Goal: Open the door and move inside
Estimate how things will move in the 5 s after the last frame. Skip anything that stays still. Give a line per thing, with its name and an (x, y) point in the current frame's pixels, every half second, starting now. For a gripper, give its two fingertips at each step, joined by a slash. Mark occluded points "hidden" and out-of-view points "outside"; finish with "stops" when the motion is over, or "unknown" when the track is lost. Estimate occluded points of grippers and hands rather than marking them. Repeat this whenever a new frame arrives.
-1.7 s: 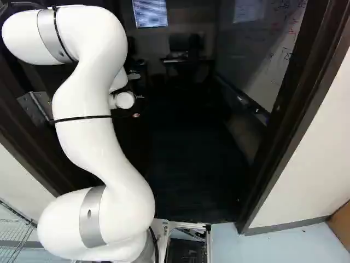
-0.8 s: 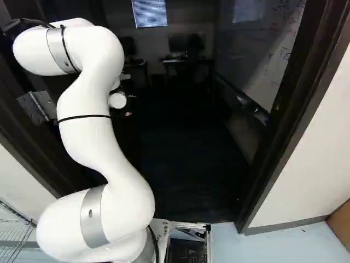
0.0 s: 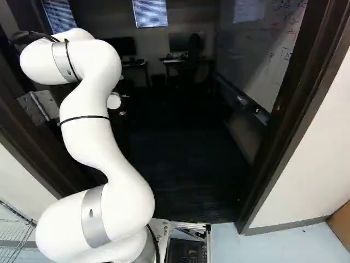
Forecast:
robot gripper: (110, 91)/(119, 91) (112, 91)/(121, 91) (114, 91)/(123, 91) (118, 91)/(127, 91) (123, 91)/(133, 91) (127, 91)/(137, 91) (132, 91)/(142, 91) (137, 91)/(147, 91) (142, 92)/(152, 92) (147, 92)/(158, 92) (151, 93)/(162, 93)

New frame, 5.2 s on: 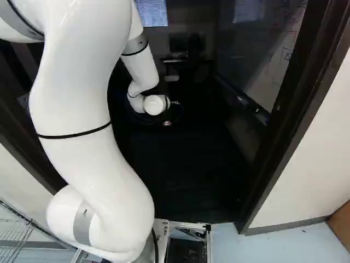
dark wooden door: (75, 99) (75, 99) (75, 99) (75, 99) (72, 101) (64, 108) (59, 117) (55, 126) (51, 135) (48, 148) (46, 161)

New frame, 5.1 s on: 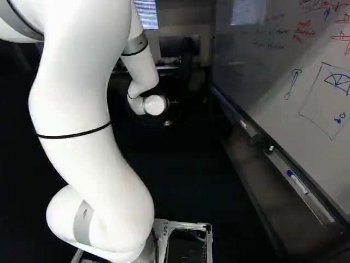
dark wooden door: (45, 163) (42, 175) (39, 186) (36, 199) (33, 212) (30, 225) (29, 229) (28, 231) stops

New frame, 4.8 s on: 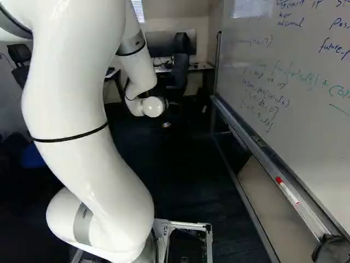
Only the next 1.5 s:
robot gripper: (150, 95)/(161, 94) (147, 99)/(159, 98) (142, 107)/(154, 106) (136, 117)/(149, 116)

